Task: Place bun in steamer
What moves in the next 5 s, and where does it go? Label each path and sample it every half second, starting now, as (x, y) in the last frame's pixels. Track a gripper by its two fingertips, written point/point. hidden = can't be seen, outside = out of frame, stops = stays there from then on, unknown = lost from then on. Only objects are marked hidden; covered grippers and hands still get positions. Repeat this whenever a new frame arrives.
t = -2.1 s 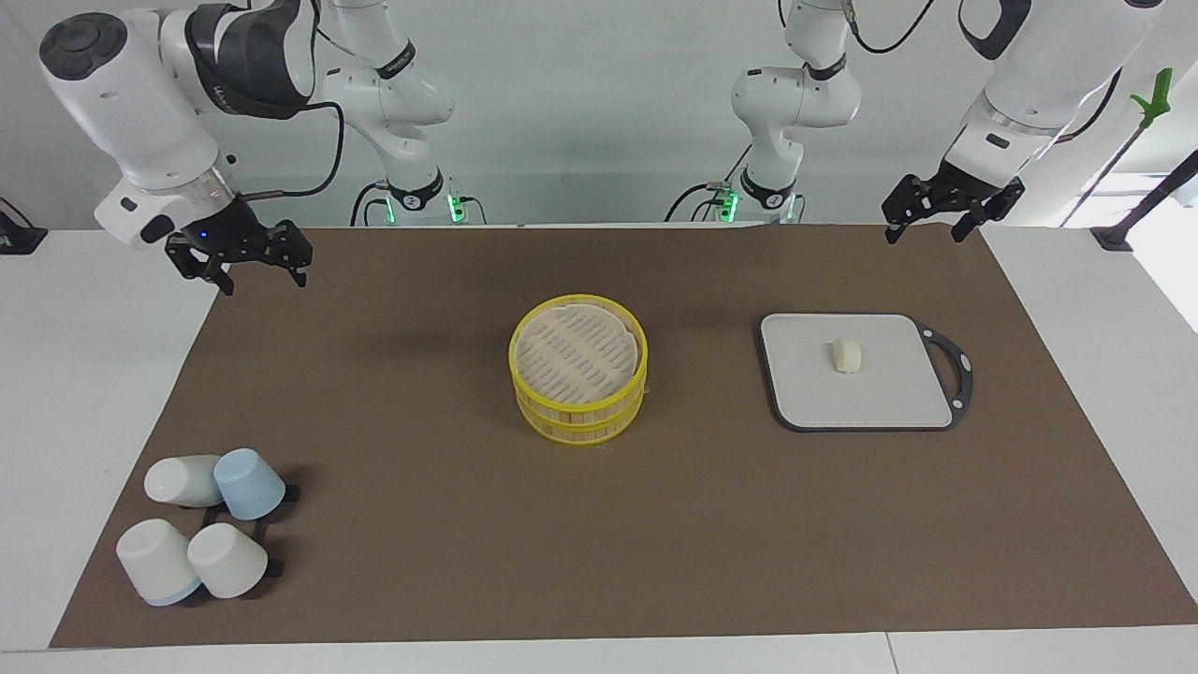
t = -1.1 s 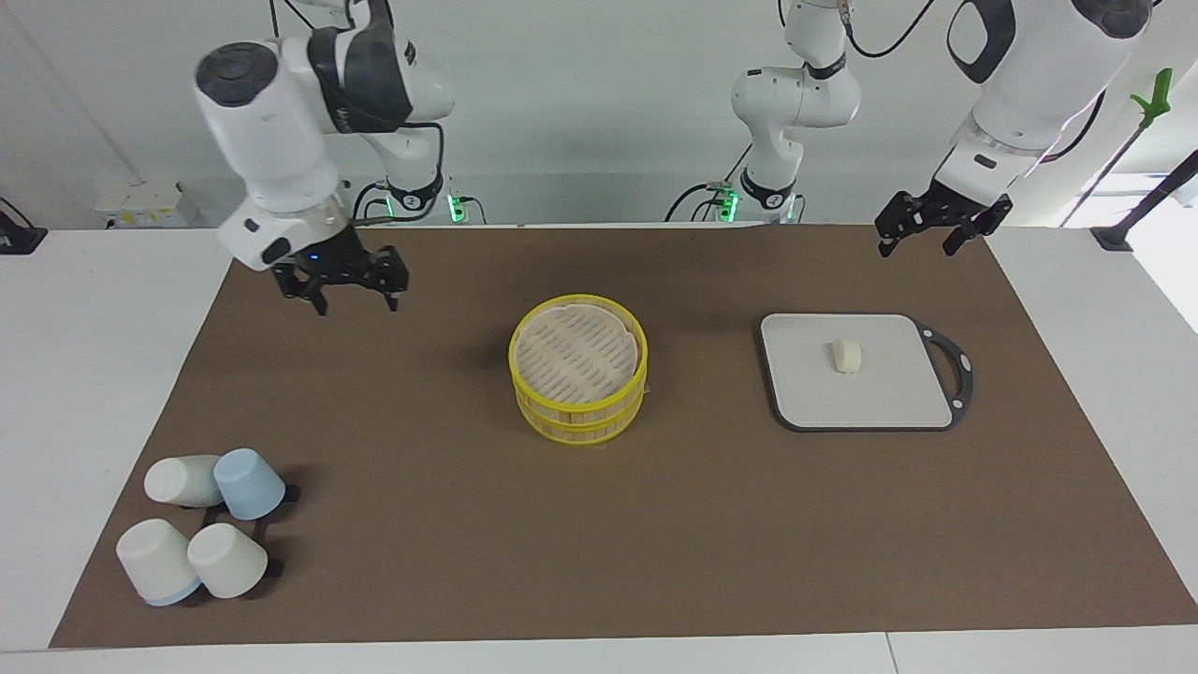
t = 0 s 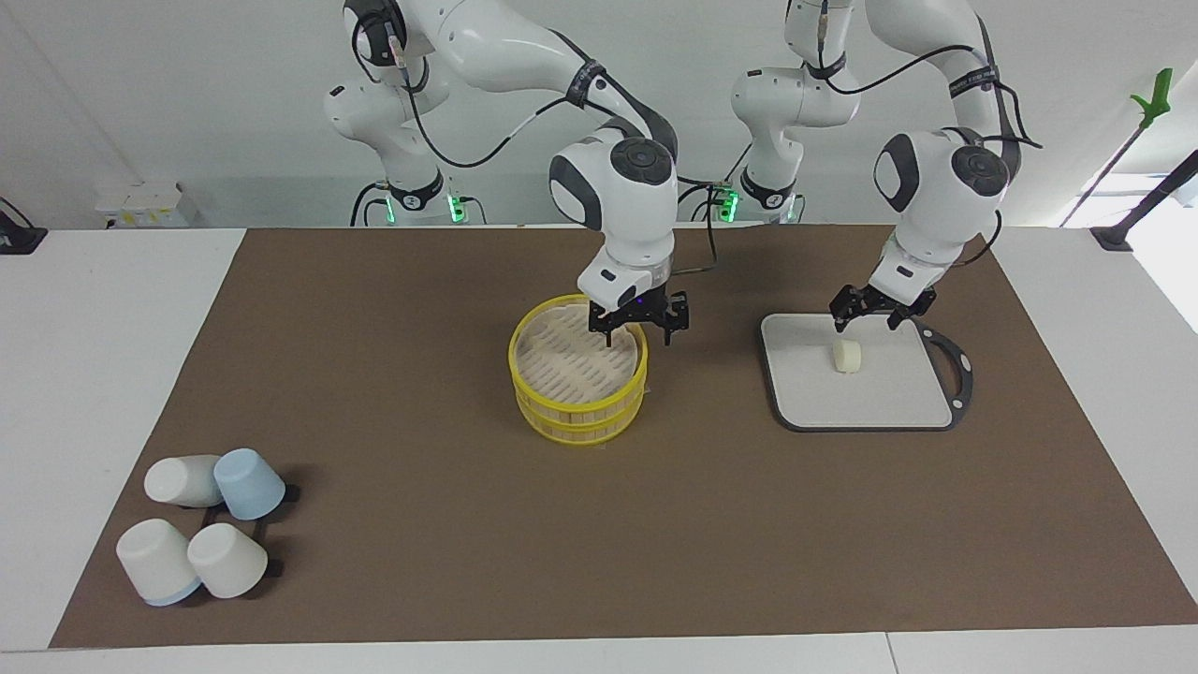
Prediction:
yellow-rimmed bamboo steamer lid: (578, 358) (578, 358) (575, 358) (522, 381) (413, 418) (347, 430) (330, 429) (318, 430) (320, 429) (372, 415) (486, 380)
small white bun: (846, 354) (846, 354) (846, 354) (850, 356) (850, 356) (779, 367) (669, 374) (589, 380) stops
robot's left gripper: (842, 330)/(891, 327) (831, 354)/(879, 353) (828, 356)/(875, 356) (836, 363)/(862, 363) (843, 363)/(853, 363) (788, 369)/(799, 367) (620, 367)/(636, 366) (580, 389)/(596, 389) (569, 390)/(600, 388) (607, 359)/(659, 351) (744, 303)/(794, 290)
robot's right gripper: (610, 345)/(663, 344) (611, 352)/(658, 351) (633, 354)/(644, 353) (593, 375)/(599, 374) (485, 409)/(492, 409) (420, 415)/(427, 415) (398, 411)/(404, 410) (398, 411)/(405, 410) (400, 410)/(407, 410) (433, 411)/(439, 411) (564, 368)/(570, 368)

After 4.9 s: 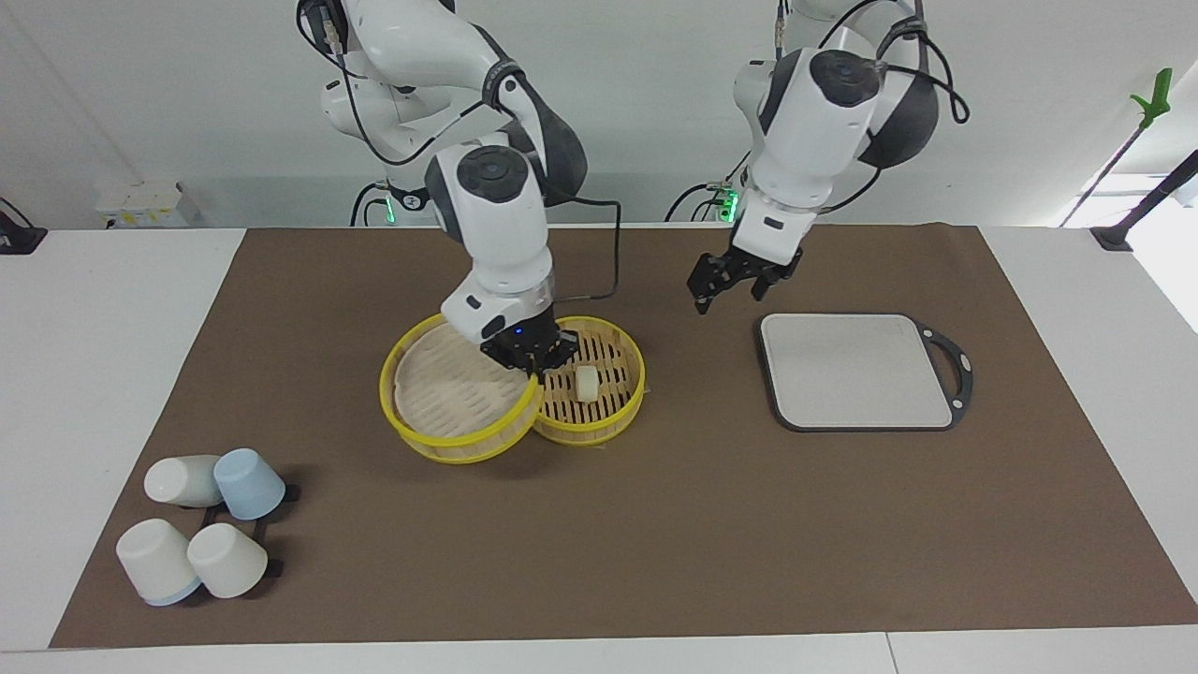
yellow-rimmed bamboo steamer lid: (461, 388) (564, 358) (575, 358) stops
robot's left gripper: (705, 311)/(756, 298) (868, 286)/(922, 278) (894, 273)/(952, 267) (902, 253)/(962, 248) (896, 259)/(957, 255) (903, 252)/(966, 251) stops
robot's right gripper: (534, 381)/(540, 381) (628, 357)/(634, 358) (642, 363)/(647, 363) (642, 362)/(647, 362) (641, 362)/(647, 362) (603, 359)/(647, 362) (442, 364)/(507, 358) (313, 334)/(382, 327) (272, 315)/(339, 311) (260, 305)/(326, 303) (260, 306)/(326, 303)

